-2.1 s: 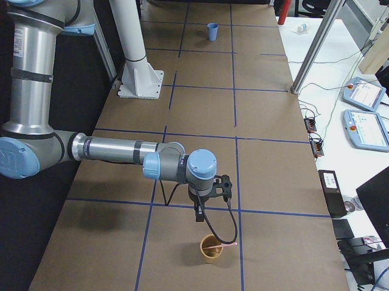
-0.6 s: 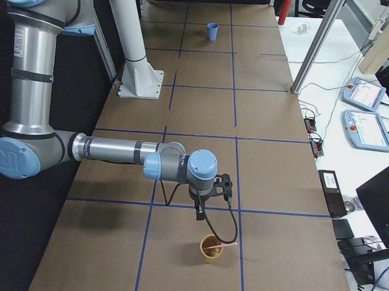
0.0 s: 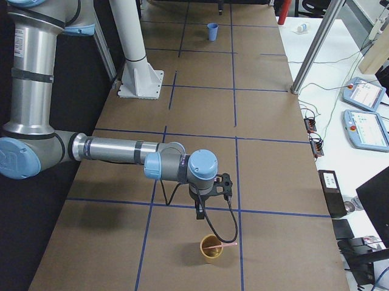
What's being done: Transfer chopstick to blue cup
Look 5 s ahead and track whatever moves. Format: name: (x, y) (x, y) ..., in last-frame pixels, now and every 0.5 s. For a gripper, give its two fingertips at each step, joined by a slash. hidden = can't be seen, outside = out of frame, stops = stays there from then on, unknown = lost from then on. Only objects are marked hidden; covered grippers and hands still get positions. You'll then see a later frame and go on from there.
blue cup: (213, 32) (213, 32) (213, 32) (213, 32) (213, 40) (214, 53) (214, 64) (213, 73) (211, 81) stops
robot's left gripper: (221, 12)/(220, 16) (216, 21)/(215, 26) (212, 26)/(211, 31) (212, 30)/(212, 33) (214, 33)/(214, 34) (218, 44)/(218, 44) (213, 64)/(213, 64) (212, 76)/(212, 77) (210, 79)/(210, 79) (208, 79)/(209, 80) (211, 69)/(212, 75)

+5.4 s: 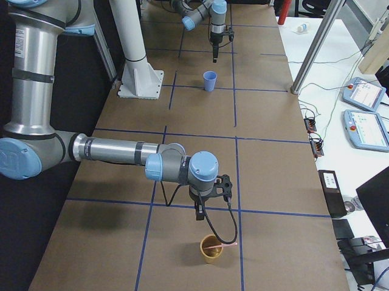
pink chopstick: (219, 246) (219, 246) (219, 246) (219, 246) (219, 246) (219, 246) (219, 246) (221, 246) (225, 245) (227, 218) (228, 182)
robot's left gripper: (216, 51)/(215, 57) (223, 26)/(220, 32) (223, 7)/(219, 12) (215, 2)/(212, 7) stops
robot's right gripper: (198, 192)/(199, 214) (199, 192)/(200, 214) (200, 192)/(202, 213) (200, 193)/(202, 214) (210, 209)/(209, 233) (227, 224)/(225, 249) (230, 234)/(228, 257) (233, 244)/(232, 248) (246, 238)/(245, 241) (256, 222)/(256, 224) (248, 177)/(248, 180)

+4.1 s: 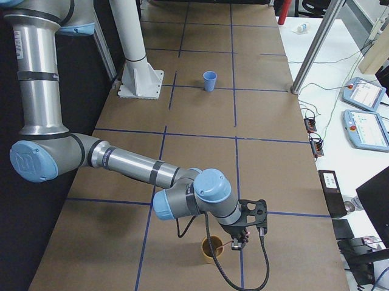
pink chopstick: (227, 244) (228, 208) (229, 172) (229, 138) (227, 107) (226, 75) (222, 69) (217, 71) (215, 74) stops
robot's right gripper: (250, 235)/(250, 237) (255, 213)/(255, 216) (246, 162)/(246, 164) (242, 120)/(242, 122) (236, 87)/(235, 88) (236, 65)/(235, 67) (231, 65)/(230, 66) (225, 69)/(225, 70) (223, 73)/(223, 74) (223, 74)/(222, 76) (227, 70)/(224, 78)

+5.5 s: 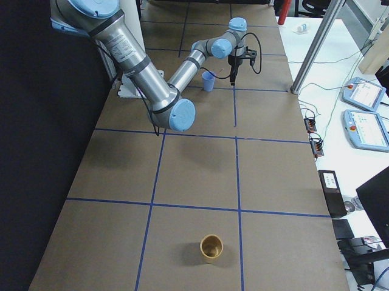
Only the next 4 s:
robot's left gripper: (220, 2)/(216, 6) (219, 3)/(216, 7) (218, 1)/(215, 5) outside/(214, 1) stops
robot's right gripper: (235, 74)/(232, 84) (244, 94)/(245, 106) (242, 128)/(247, 144) (226, 167)/(233, 186) (211, 184)/(215, 204) (209, 186)/(212, 206) stops

